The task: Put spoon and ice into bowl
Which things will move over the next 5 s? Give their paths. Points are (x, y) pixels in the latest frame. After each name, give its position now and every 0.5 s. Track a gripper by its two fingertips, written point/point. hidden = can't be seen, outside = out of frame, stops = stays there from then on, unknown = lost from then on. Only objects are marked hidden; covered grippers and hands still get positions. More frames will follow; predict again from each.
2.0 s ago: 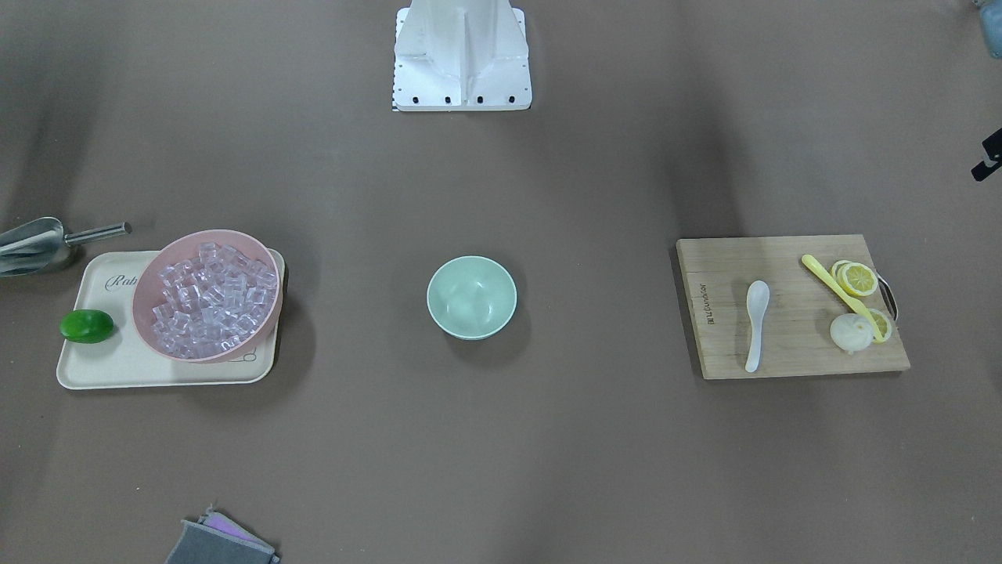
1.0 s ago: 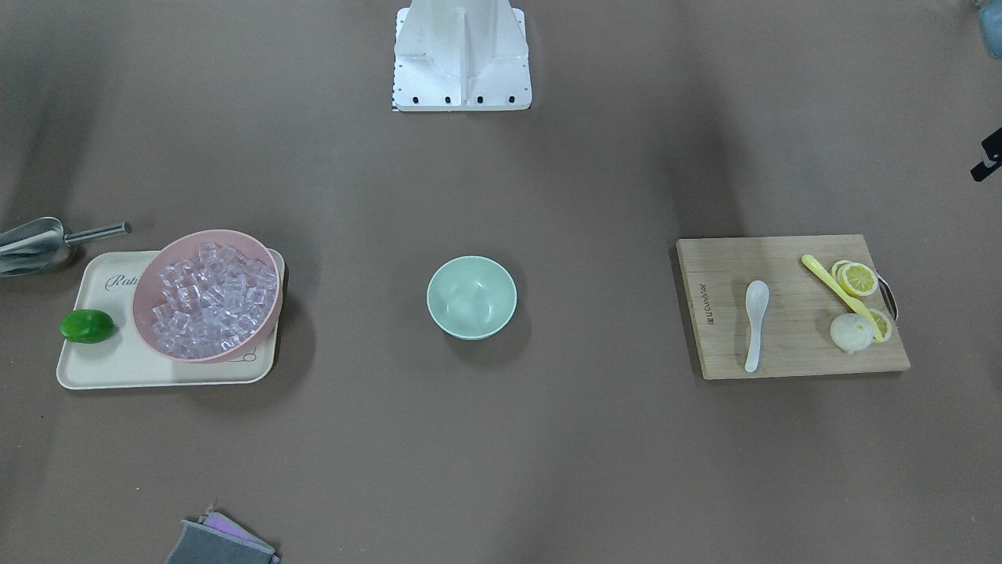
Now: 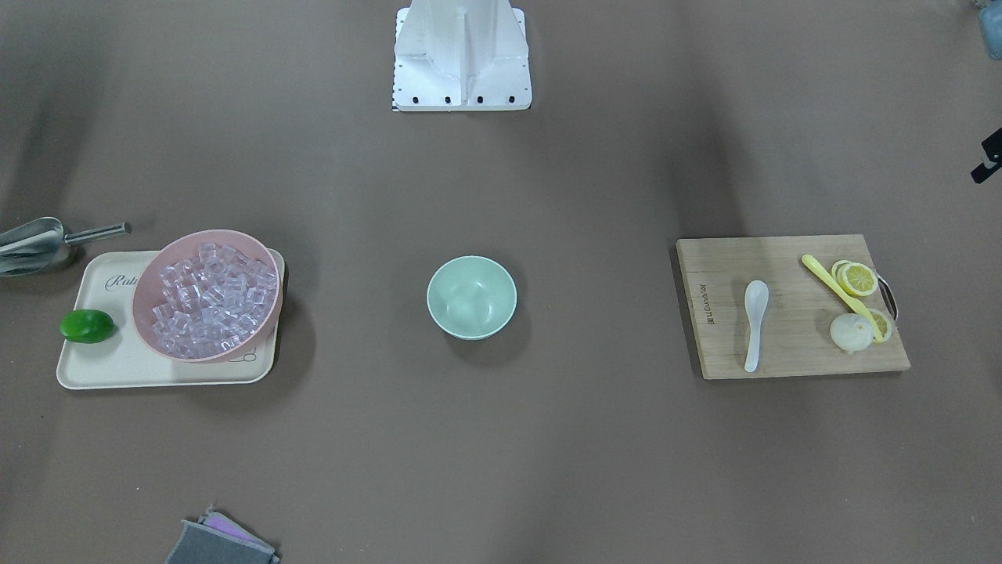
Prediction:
robot's left gripper: outside/(979, 179) outside/(975, 179) outside/(970, 178) outside/(949, 196) (958, 252)/(900, 235) (912, 297)/(853, 278) (890, 318)/(830, 299) (882, 320)/(823, 302) stops
robot's right gripper: outside outside outside outside outside (117, 253)/(70, 260) (221, 273)/(179, 271) (241, 278)/(207, 272) (244, 283)/(218, 277) (247, 288)/(223, 282) (246, 289)/(224, 284)

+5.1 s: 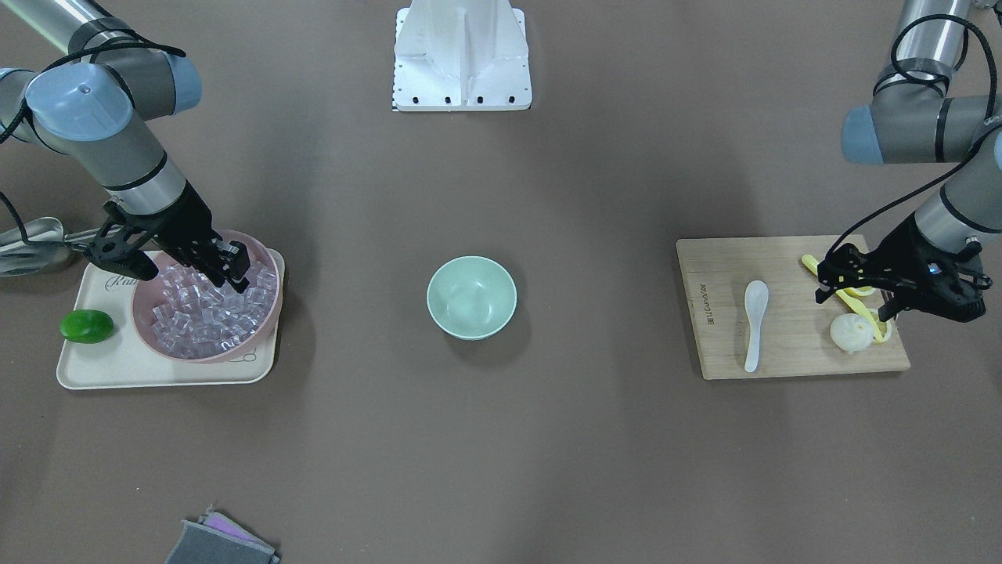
white spoon: (756, 323) (756, 323) (756, 323) (756, 323) (756, 323) (756, 323) (749, 322) (727, 320) (698, 318) (571, 313) (455, 309)
clear ice cube: (238, 287) (266, 277) (293, 267) (321, 257) (383, 277) (449, 301) (492, 305) (487, 309) stops
robot's left gripper: (879, 316)/(820, 299) (879, 316)/(820, 299) (877, 319)/(819, 303) (874, 323)/(815, 306) (849, 333)/(792, 317) (804, 328)/(749, 315) (781, 331)/(733, 320) (753, 331)/(743, 329) (697, 323)/(686, 320) (514, 293)/(504, 290) (462, 307)/(452, 305)
robot's right gripper: (246, 290)/(224, 284) (241, 289)/(225, 284) (243, 281)/(226, 277) (320, 262)/(302, 257) (423, 271)/(405, 265) (461, 290)/(443, 283) (449, 299)/(401, 281) (392, 282)/(343, 267) (328, 261)/(280, 248) (249, 243)/(197, 232) (201, 239)/(148, 228)

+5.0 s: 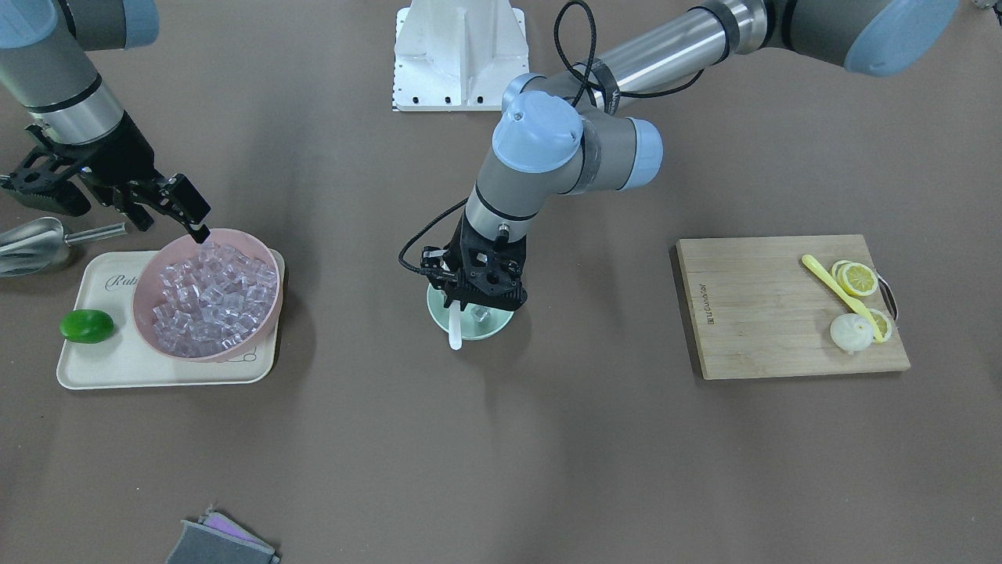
robot's left gripper: (461, 306)/(451, 304) (487, 307)/(454, 298) (542, 307)/(483, 293) (738, 307)/(676, 284) (927, 264)/(861, 241) outside/(958, 190) outside/(983, 182) outside/(993, 183) stops
robot's right gripper: (205, 240)/(152, 229) (164, 226)/(110, 216) (106, 222)/(48, 215) (2, 210)/outside outside outside outside outside stops

